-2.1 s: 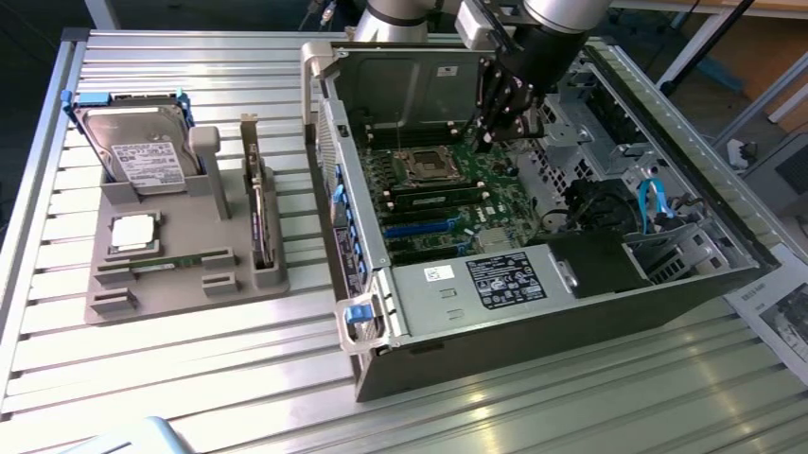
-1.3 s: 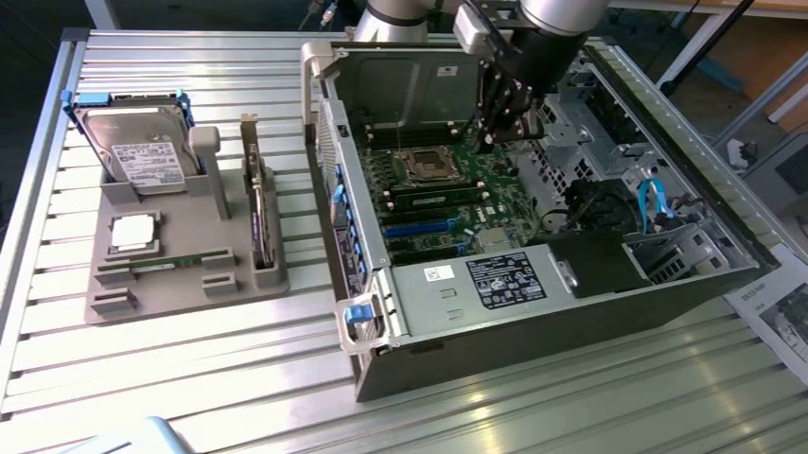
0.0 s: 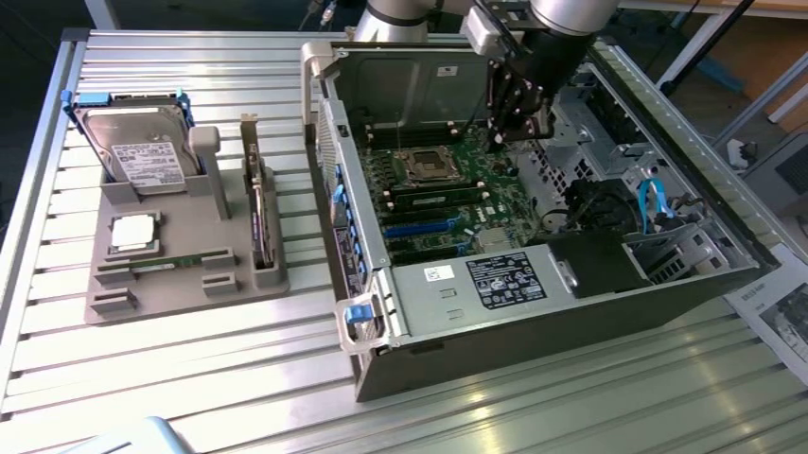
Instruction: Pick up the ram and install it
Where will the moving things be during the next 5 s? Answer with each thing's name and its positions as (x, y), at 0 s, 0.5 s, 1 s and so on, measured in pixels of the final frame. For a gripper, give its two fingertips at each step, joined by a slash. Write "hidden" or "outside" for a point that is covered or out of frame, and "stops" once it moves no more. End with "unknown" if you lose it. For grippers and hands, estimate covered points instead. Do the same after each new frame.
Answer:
black robot gripper: (487, 150)/(486, 146) (489, 151)/(488, 148) (492, 153)/(490, 149) (494, 154)/(492, 150) (495, 156)/(493, 153) (494, 160)/(493, 156) (492, 163)/(491, 159) (491, 166)/(489, 162) (489, 168)/(488, 164) stops

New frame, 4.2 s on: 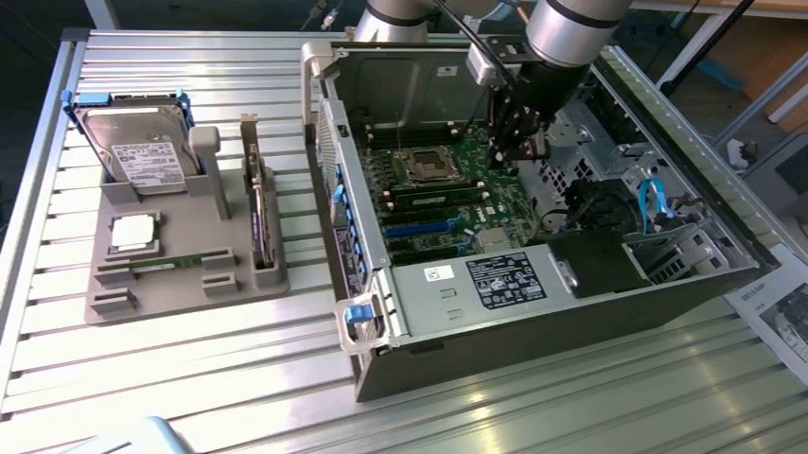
black robot gripper: (489, 169)/(487, 165) (488, 171)/(487, 167) (488, 173)/(487, 169) (487, 175)/(486, 171) (486, 177)/(485, 174) (486, 179)/(485, 175) (486, 181)/(484, 177) stops

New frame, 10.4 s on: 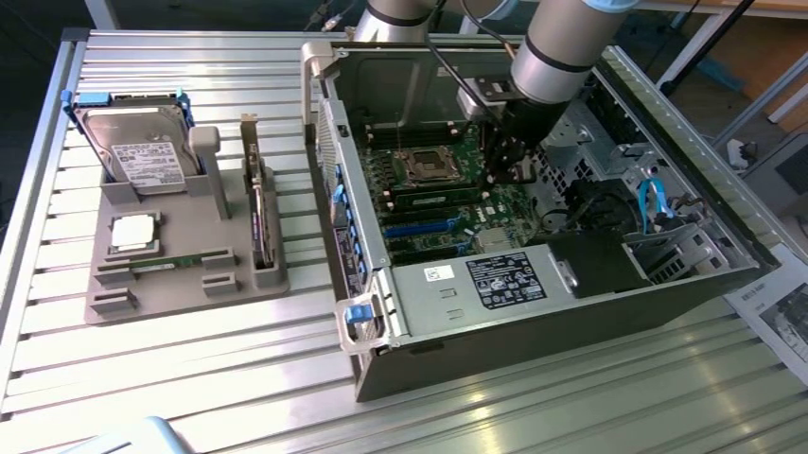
black robot gripper: (481, 190)/(480, 187) (481, 190)/(480, 187) (481, 190)/(480, 186) (481, 188)/(480, 184) (482, 185)/(481, 181) (477, 184)/(476, 181) (471, 185)/(470, 181) (465, 185)/(463, 181) (457, 186)/(456, 182) (450, 186)/(448, 183) (443, 187)/(442, 184)

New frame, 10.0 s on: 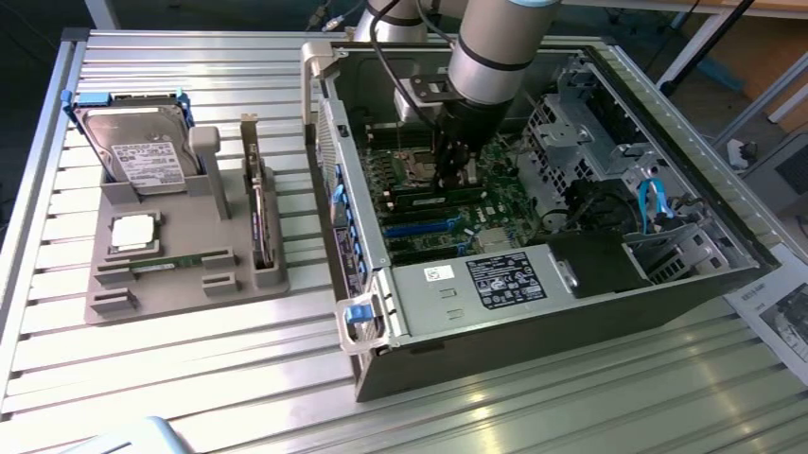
black robot gripper: (434, 194)/(433, 190) (435, 192)/(434, 188) (436, 190)/(434, 186) (436, 188)/(435, 184) (436, 186)/(435, 182) (433, 185)/(432, 181) (429, 184)/(427, 181) (421, 185)/(420, 181) (412, 187)/(410, 183) (404, 188)/(403, 185) (400, 190)/(399, 186)

